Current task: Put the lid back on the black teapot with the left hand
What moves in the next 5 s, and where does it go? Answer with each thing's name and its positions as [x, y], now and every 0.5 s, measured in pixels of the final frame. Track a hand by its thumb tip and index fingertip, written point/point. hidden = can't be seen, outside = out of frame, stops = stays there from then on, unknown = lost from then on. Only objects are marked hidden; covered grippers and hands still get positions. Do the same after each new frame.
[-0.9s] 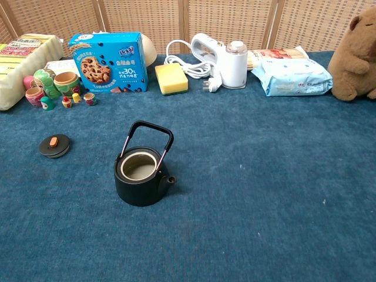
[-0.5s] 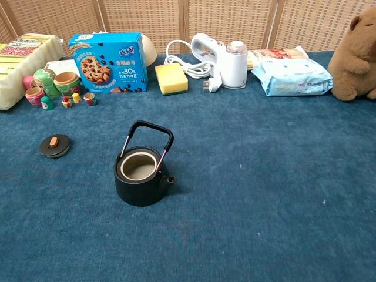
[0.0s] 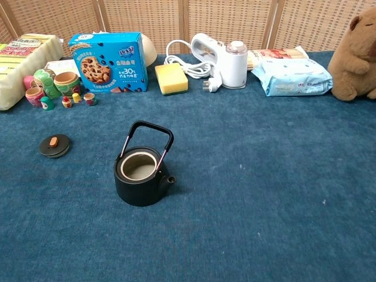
black teapot lid with orange knob: [55, 146] [55, 146] [55, 146] [55, 146] [55, 146] [55, 145] [55, 139] [61, 121] [90, 126] [121, 147] [133, 151]
left robot hand: outside [1, 144]/[54, 95] [34, 157]/[78, 122] [37, 156]/[72, 131] [40, 156]/[69, 136] [41, 154]/[69, 137] [41, 149]/[70, 130] [45, 132]/[78, 112] [70, 136]/[110, 118] [102, 155]/[142, 139] [115, 158]/[153, 143]

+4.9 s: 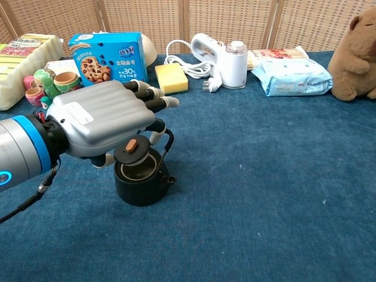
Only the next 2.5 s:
black teapot lid with orange knob: [132, 150] [137, 154] [137, 159] [138, 165] stops
left robot hand: [114, 158]/[152, 143] [119, 161]/[158, 146] [119, 166]/[157, 150] [119, 167]/[162, 144] [95, 132]/[152, 81] outside

